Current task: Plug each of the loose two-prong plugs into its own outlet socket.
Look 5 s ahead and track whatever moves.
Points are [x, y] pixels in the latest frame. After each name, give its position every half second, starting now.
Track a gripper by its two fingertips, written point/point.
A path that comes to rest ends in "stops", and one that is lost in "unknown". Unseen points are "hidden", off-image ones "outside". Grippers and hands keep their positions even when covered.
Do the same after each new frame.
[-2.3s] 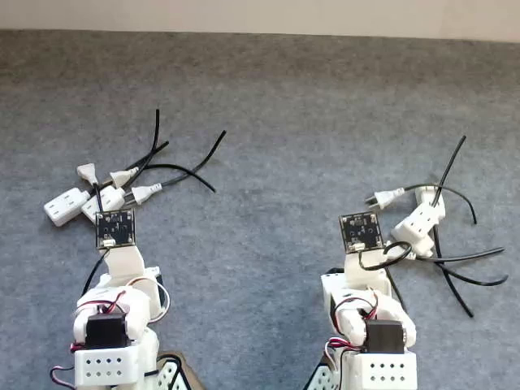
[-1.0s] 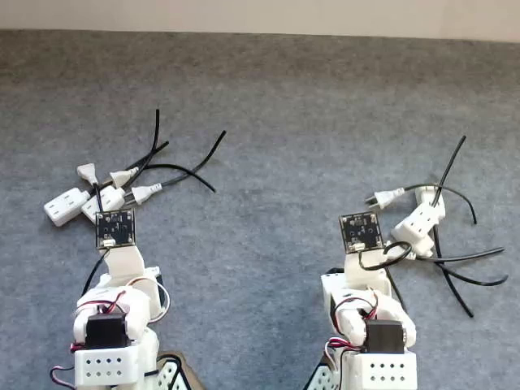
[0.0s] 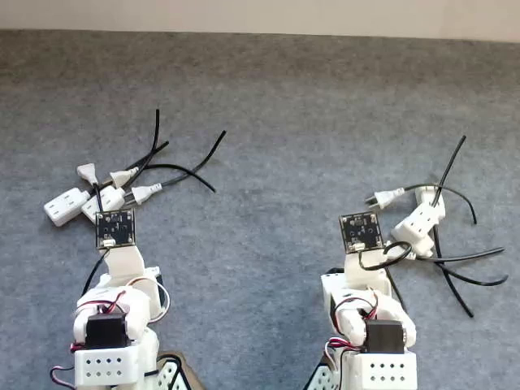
white outlet socket with black cord: [418, 219] [418, 219] [418, 219] [418, 219] [418, 219] [418, 219] [418, 219] [418, 219] [418, 219] [418, 218] [413, 202]
right gripper: [336, 269]/[348, 268] [336, 269]/[348, 268] [336, 269]/[348, 268] [336, 269]/[348, 268] [328, 265]/[340, 264] [320, 262]/[333, 259] [360, 213]/[378, 214] [407, 219]/[432, 233] [408, 212]/[435, 230] [409, 210]/[431, 226] [406, 194]/[426, 208]

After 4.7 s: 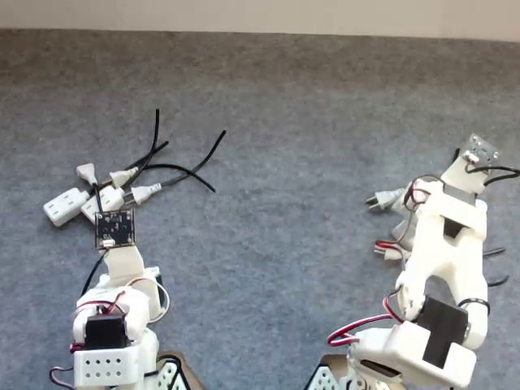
white outlet socket with black cord: [418, 218] [410, 191] [325, 192] [262, 207] [263, 221] stops
white two-prong plug with curved black cord: [402, 193] [392, 184] hidden [323, 172] stops
left gripper: [130, 272]/[138, 272] [130, 272]/[138, 272] [130, 272]/[138, 272] [130, 272]/[138, 272] [130, 272]/[138, 272] [130, 272]/[138, 272] [130, 272]/[138, 272] [136, 272]/[145, 272] [141, 241]/[149, 242] [125, 203]/[133, 203] [105, 190]/[113, 190]
right gripper: [409, 209]/[429, 225] [403, 184]/[423, 197] [317, 194]/[338, 195] [253, 216]/[275, 209] [253, 227]/[279, 220] [276, 219]/[301, 213] [291, 189]/[316, 185] [314, 230]/[350, 227] [321, 246]/[349, 243] [321, 241]/[343, 238] [319, 237]/[339, 234]

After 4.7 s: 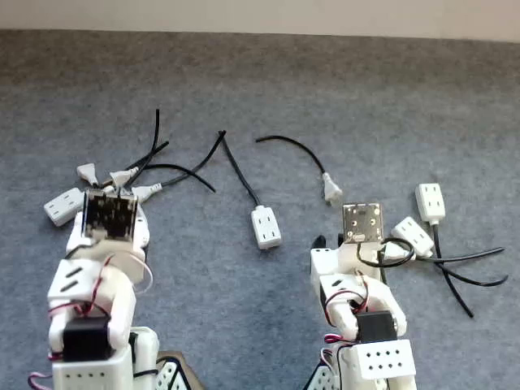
white two-prong plug with black cord: [96, 189] [96, 189] [96, 189] [96, 189] [96, 189] [94, 189] [91, 189] [90, 189] [95, 188] [87, 174] [76, 158]
left gripper: [114, 188]/[121, 188] [99, 192]/[107, 191] [85, 196]/[93, 194] [76, 189]/[90, 185] [72, 178]/[94, 170] [74, 175]/[96, 167] [75, 179]/[93, 171] [75, 180]/[93, 172] [85, 180]/[97, 176] [78, 165]/[88, 162] [67, 147]/[77, 143]
right gripper: [321, 236]/[341, 234] [318, 237]/[338, 234] [316, 237]/[335, 234] [314, 237]/[334, 234] [314, 237]/[334, 234] [313, 237]/[332, 234] stops

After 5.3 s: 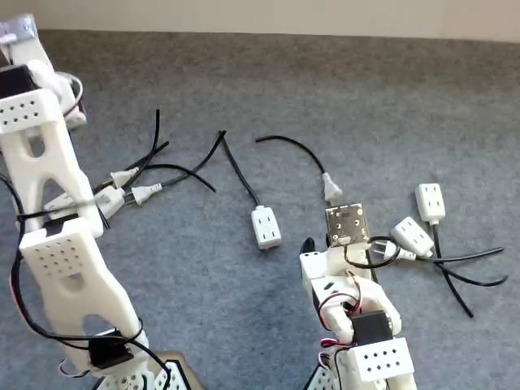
white two-prong plug with black cord: [70, 148] [82, 160] [94, 172] [139, 179] [193, 184] [230, 190] [241, 195] [243, 201] [237, 197] [232, 194] [214, 210]
left gripper: [60, 136]/[70, 132] [72, 149]/[82, 145] [84, 162]/[94, 158] [130, 169]/[143, 165] [185, 173]/[201, 171] [223, 179]/[240, 178] [235, 185]/[253, 187] [243, 189]/[256, 194] [239, 185]/[249, 191] [234, 182]/[244, 189] [213, 198]/[224, 204]
right gripper: [310, 238]/[329, 235] [310, 238]/[329, 235] [310, 238]/[329, 235] [312, 223]/[327, 220] [315, 203]/[325, 201] [292, 189]/[299, 187] [229, 182]/[237, 179] [250, 157]/[256, 154] [269, 139]/[275, 137] [300, 154]/[312, 148] [330, 188]/[346, 182]

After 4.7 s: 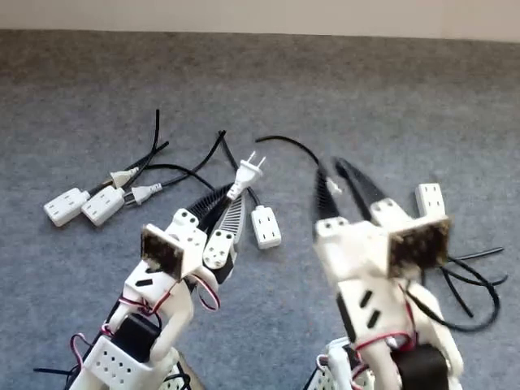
white two-prong plug with black cord: [232, 194] [202, 221] [181, 244] [199, 251] stops
left gripper: [233, 183]/[244, 190] [200, 209]/[211, 214] [177, 230]/[189, 234] [196, 236]/[209, 241] [185, 234]/[212, 240] [178, 230]/[208, 236] [181, 228]/[208, 234] [185, 226]/[213, 231] [188, 226]/[216, 231] [192, 229]/[214, 233] [197, 230]/[213, 234]
right gripper: [319, 167]/[336, 158] [337, 202]/[353, 199] [351, 230]/[366, 231] [348, 229]/[366, 230] stops

